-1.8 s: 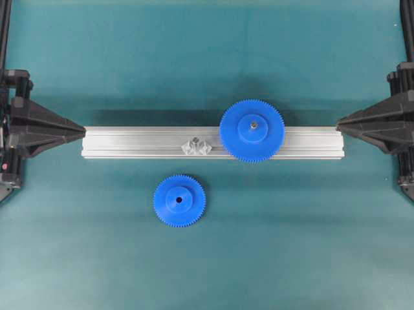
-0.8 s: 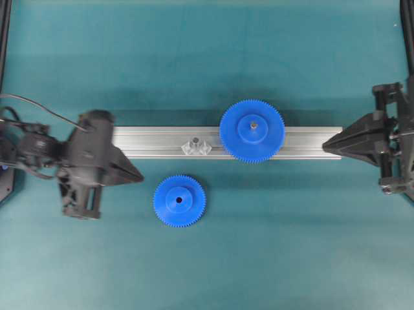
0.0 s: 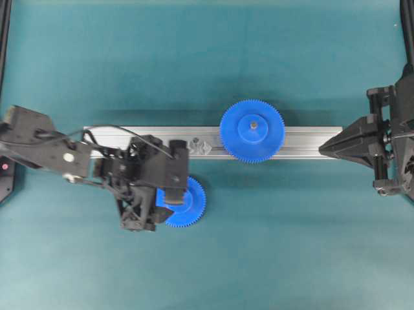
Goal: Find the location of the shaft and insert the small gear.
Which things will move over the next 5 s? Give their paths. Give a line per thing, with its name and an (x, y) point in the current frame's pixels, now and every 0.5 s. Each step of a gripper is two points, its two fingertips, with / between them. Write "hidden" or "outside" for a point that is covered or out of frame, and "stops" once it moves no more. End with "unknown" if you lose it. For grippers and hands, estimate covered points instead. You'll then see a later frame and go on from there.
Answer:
small blue gear: (179, 201) (179, 201) (179, 201) (179, 201) (179, 201) (180, 200) (187, 188) (192, 165) (195, 144) (196, 144) (197, 141)
robot's left gripper: (185, 174)/(181, 217) (192, 180)/(188, 222) (192, 181)/(188, 222) (192, 181)/(189, 222) (192, 182)/(190, 222) (192, 189)/(190, 218) (196, 181)/(194, 212) (198, 134)/(198, 167) (207, 124)/(206, 157) (208, 125)/(208, 156) (205, 118)/(205, 149)
robot's right gripper: (324, 148)/(324, 144) (324, 147)/(324, 144) (325, 148)/(325, 144) (326, 148)/(326, 145) (329, 148)/(329, 144) (329, 148)/(329, 144) (330, 148)/(329, 144) (336, 144)/(336, 140) (338, 145)/(337, 141) stops

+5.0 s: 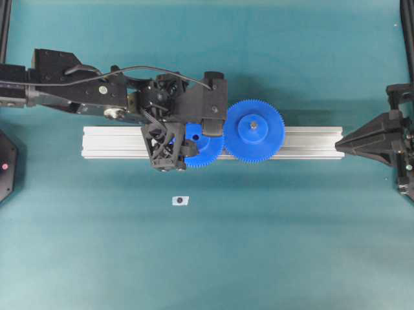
robot's left gripper: (205, 118)/(205, 149) (205, 118)/(205, 149) (205, 118)/(205, 149) (209, 114)/(208, 157) (203, 119)/(205, 161) (196, 121)/(198, 166) (178, 123)/(179, 170) (160, 124)/(159, 172) stops

